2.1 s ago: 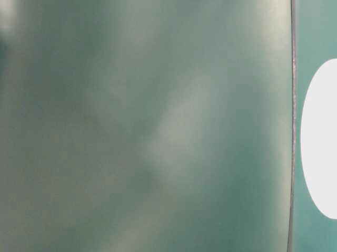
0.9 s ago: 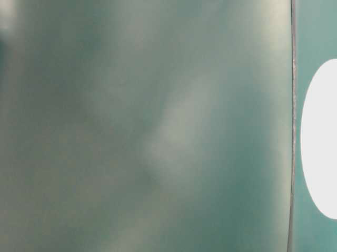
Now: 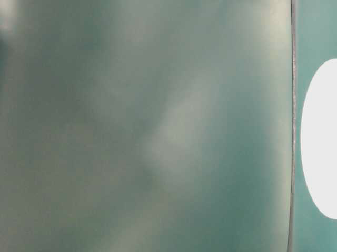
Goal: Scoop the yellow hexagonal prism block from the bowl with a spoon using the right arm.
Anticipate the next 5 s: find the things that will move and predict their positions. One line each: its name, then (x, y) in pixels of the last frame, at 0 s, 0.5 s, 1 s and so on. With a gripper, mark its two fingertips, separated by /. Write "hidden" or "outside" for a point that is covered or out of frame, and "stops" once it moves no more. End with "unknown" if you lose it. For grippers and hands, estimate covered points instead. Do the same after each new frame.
red plastic spoon: hidden hidden hidden hidden hidden hidden hidden (332, 35) (317, 36) (296, 45) (273, 60)
robot's right gripper: outside outside outside outside outside outside outside outside outside outside/(267, 6) (228, 15)/(235, 25)

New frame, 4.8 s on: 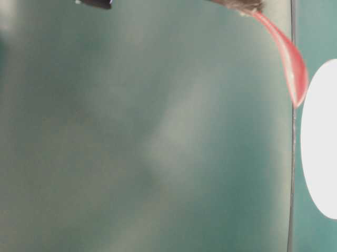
red plastic spoon: (282, 51) (273, 66) (290, 72) (307, 78) (322, 74) (325, 89) (326, 104) (324, 112) (321, 121) (321, 128) (329, 120)
robot's right gripper: (245, 4)/(250, 15) (237, 32)/(245, 38) (256, 59)/(262, 56) (276, 62)/(274, 59) (302, 65)/(297, 62) (304, 84)/(297, 79) (306, 104)/(299, 98) (298, 117)/(292, 110) (294, 123)/(288, 116) (304, 123)/(297, 115) (319, 115)/(310, 108)

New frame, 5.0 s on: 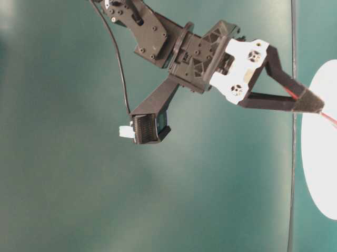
red plastic spoon: (329, 120) (331, 121) (317, 140) (310, 150) (312, 149) (317, 142) (323, 134) (326, 129) (328, 132) (327, 134) (325, 135)
yellow hexagonal block: hidden hidden hidden (318, 202) (320, 201) (328, 196) (336, 188) hidden hidden hidden hidden
robot's right gripper: (317, 116)/(308, 109) (322, 116)/(313, 109) (301, 122)/(294, 114) (285, 124)/(281, 116) (284, 125)/(280, 117) (294, 118)/(289, 111) (303, 112)/(297, 105) (311, 111)/(303, 104) (317, 119)/(309, 112) (317, 120)/(309, 112) (315, 121)/(307, 114)

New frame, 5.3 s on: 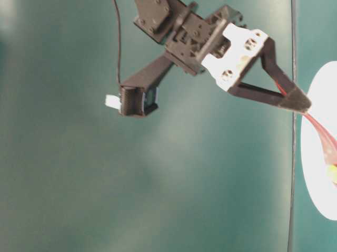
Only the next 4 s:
red plastic spoon: (323, 136) (288, 125) (268, 111) (258, 105) (248, 106) (236, 110) (235, 109) (236, 108) (237, 106)
yellow hexagonal block: (333, 174) (295, 159) (274, 146) (262, 140) (252, 141) (238, 145) (237, 144) (239, 143) (240, 141)
robot's right gripper: (302, 113)/(296, 106) (269, 97)/(266, 93) (252, 73)/(252, 73) (241, 65)/(243, 66) (217, 72)/(223, 71) (212, 72)/(219, 71) (214, 72)/(221, 71) (210, 71)/(217, 71) (214, 68)/(220, 68)

